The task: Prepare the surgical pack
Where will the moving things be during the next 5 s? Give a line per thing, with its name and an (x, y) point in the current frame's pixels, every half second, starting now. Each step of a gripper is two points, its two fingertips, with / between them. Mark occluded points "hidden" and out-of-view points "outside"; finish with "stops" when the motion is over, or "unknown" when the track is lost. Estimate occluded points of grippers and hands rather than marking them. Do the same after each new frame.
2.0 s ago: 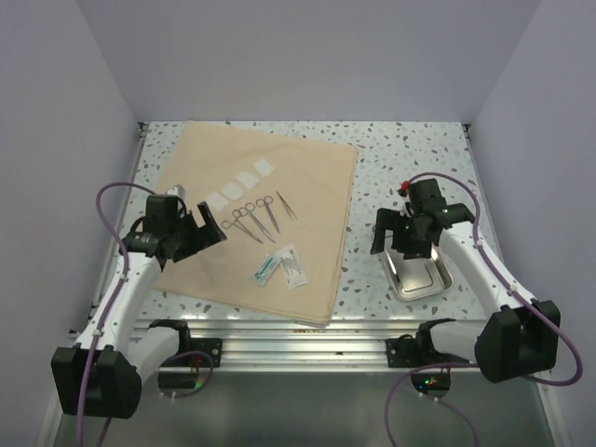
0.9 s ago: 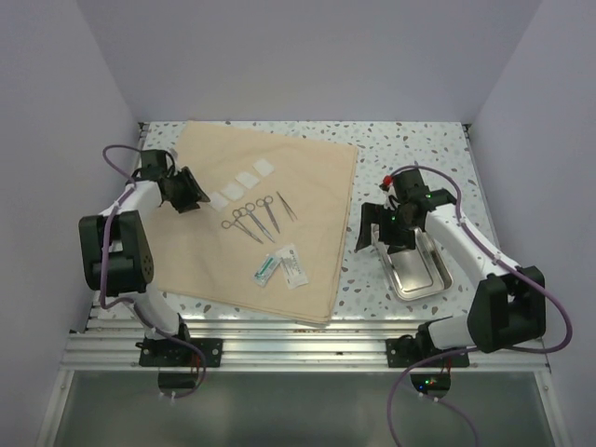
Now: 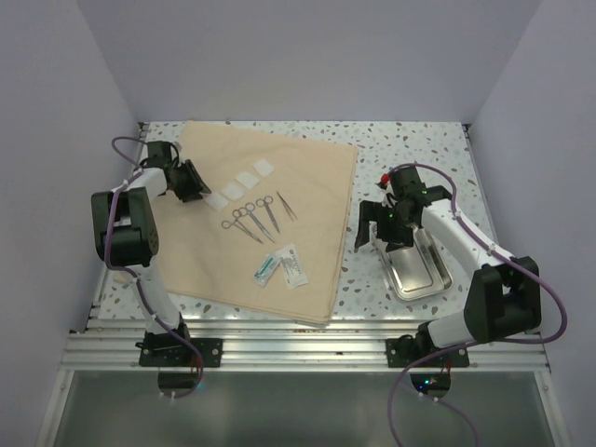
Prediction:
white gauze square: (216, 201) (217, 202) (212, 194) (234, 188) (241, 185) (237, 192) (236, 192) stops
robot's left gripper: (202, 196)/(210, 191) (206, 199)/(211, 196) (208, 184)/(208, 184) (231, 177)/(231, 177) (234, 176)/(234, 176) (229, 186)/(229, 186) (226, 185)/(226, 185) (223, 186)/(223, 186) (217, 190)/(223, 183) stops

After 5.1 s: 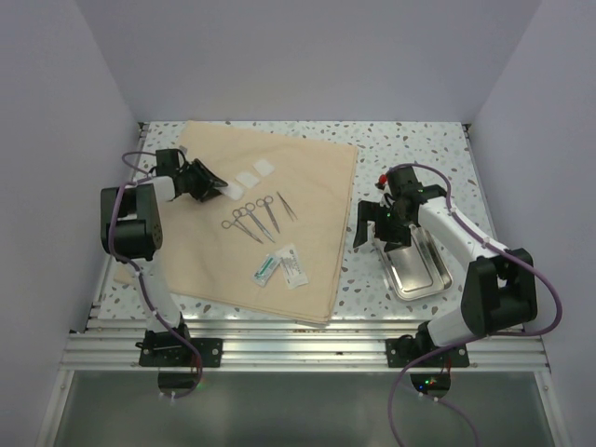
white gauze square: (232, 191) (234, 191) (242, 196) (258, 219) (264, 255) (264, 266) (273, 263) (345, 229) (387, 233) (392, 238) (395, 243)
white gauze square: (232, 191) (233, 191) (242, 196) (258, 219) (264, 256) (264, 267) (273, 263) (345, 229) (387, 233) (392, 238) (395, 243)
robot's left gripper: (221, 192)/(226, 184) (224, 189)/(228, 183) (233, 189)/(233, 189) (255, 215)/(255, 215) (259, 246)/(259, 246) (259, 256)/(259, 256) (260, 250)/(265, 251) (233, 205)/(258, 199) (216, 212)/(243, 204) stops
robot's right gripper: (355, 245)/(384, 249) (355, 246)/(384, 250) (350, 237)/(377, 241) (304, 240)/(320, 236) (283, 255)/(288, 246) (267, 267)/(271, 258) (264, 259)/(264, 259) (349, 227)/(349, 227) (397, 233)/(397, 233) (394, 238)/(394, 238) (400, 247)/(400, 248)

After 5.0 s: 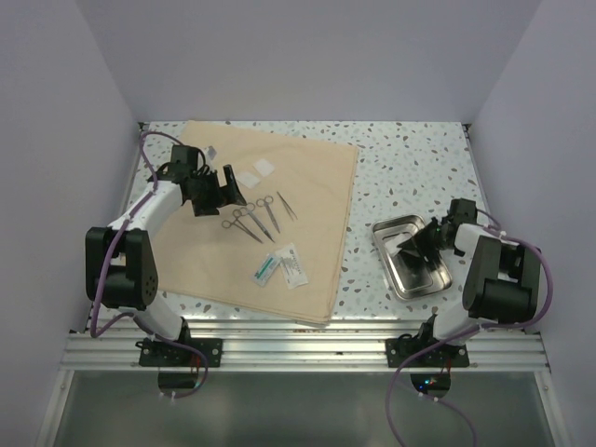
white gauze square: (247, 180) (247, 180) (247, 180) (247, 180) (247, 180) (247, 180) (247, 180) (247, 180) (247, 180) (250, 180) (265, 167)
robot's left gripper: (220, 212)/(245, 203) (221, 212)/(246, 202) (221, 215)/(246, 203) (225, 204)/(245, 190) (234, 183)/(249, 171) (235, 176)/(246, 167) (240, 174)/(244, 171) (237, 178)/(245, 173) (237, 179)/(244, 175) (243, 176)/(243, 176) (261, 158)/(261, 158)
robot's right gripper: (400, 247)/(400, 247) (397, 240)/(398, 240) (395, 233)/(403, 247) (400, 224)/(413, 235) (360, 202)/(375, 209) (359, 206)/(373, 213) (359, 208)/(373, 215) stops

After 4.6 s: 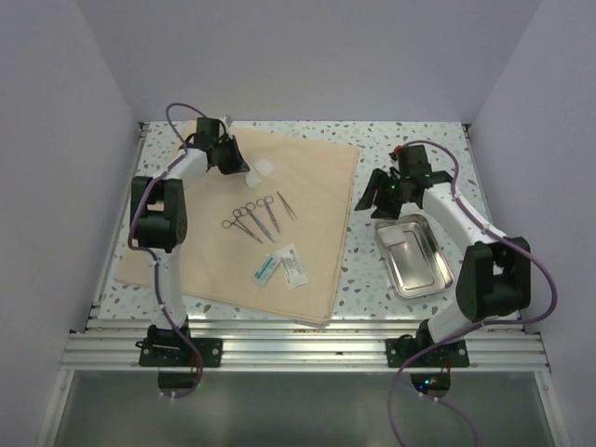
white gauze square: (253, 178) (270, 163) (267, 164) (265, 165) (267, 167) (269, 167) (270, 170) (269, 169) stops
robot's left gripper: (249, 169)/(249, 169) (264, 155)/(264, 155) (265, 160)/(265, 160) (258, 155)/(258, 155) (260, 164)/(260, 164) (264, 159)/(264, 159) (266, 163)/(266, 163) (263, 161)/(263, 161) (262, 161)/(262, 161) (259, 162)/(259, 162) (257, 163)/(257, 163)

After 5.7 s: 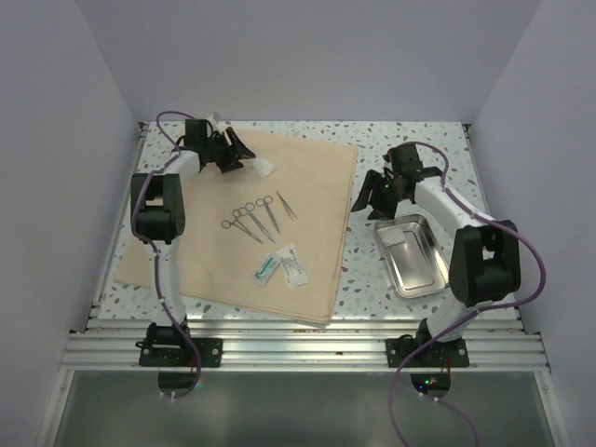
white gauze square: (264, 167) (264, 167) (265, 167) (266, 168) (268, 172) (269, 205) (269, 240) (278, 248) (335, 239) (393, 229) (396, 251)
white gauze square: (264, 168) (264, 168) (264, 168) (265, 168) (267, 172) (269, 206) (269, 241) (278, 248) (335, 239) (393, 229) (396, 251)
robot's left gripper: (243, 165)/(254, 156) (251, 168)/(261, 159) (254, 166)/(263, 159) (258, 164)/(262, 160) (261, 158)/(261, 158) (264, 202)/(264, 202) (264, 229)/(264, 229) (266, 237)/(266, 237) (242, 208)/(265, 209) (231, 218)/(257, 215) (232, 222)/(258, 219)
robot's right gripper: (353, 210)/(368, 217) (353, 210)/(368, 217) (353, 210)/(368, 217) (352, 212)/(367, 218) (333, 196)/(351, 203) (281, 202)/(288, 201) (277, 241)/(280, 238) (268, 248)/(268, 248) (303, 233)/(303, 233) (391, 230)/(391, 230) (393, 253)/(393, 253)

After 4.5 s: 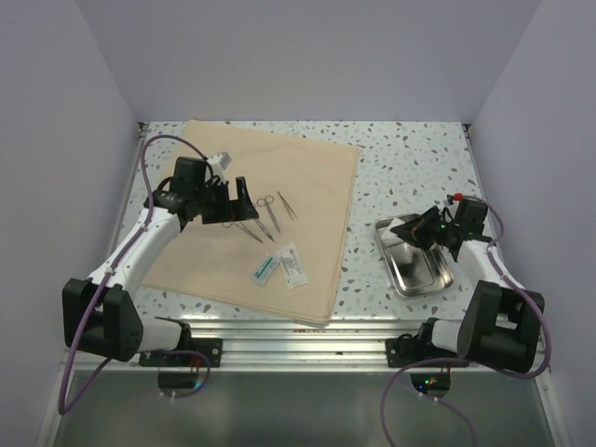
white gauze square: (394, 229) (396, 251) (400, 258) stops
white gauze square: (394, 229) (396, 251) (400, 258) stops
small teal and white packet: (266, 269) (266, 269) (266, 269) (266, 269) (266, 269) (266, 269) (265, 270) (261, 271) (281, 261) (301, 251) (301, 240)
robot's left gripper: (231, 218)/(257, 215) (232, 222)/(258, 219) (232, 222)/(258, 219) (232, 223)/(257, 219) (248, 265)/(268, 265) (258, 263)/(281, 270) (264, 261)/(278, 267) (265, 267)/(265, 267) (290, 242)/(290, 242) (307, 240)/(307, 240) (301, 228)/(301, 228)
robot's right gripper: (391, 230)/(391, 230) (393, 253)/(393, 254) (398, 255)/(401, 261) (406, 253)/(417, 265) (330, 234)/(345, 237) (320, 250)/(335, 252) (345, 246)/(360, 250) (345, 246)/(360, 250) (330, 239)/(345, 244) (308, 231)/(311, 231) (308, 223)/(308, 224)

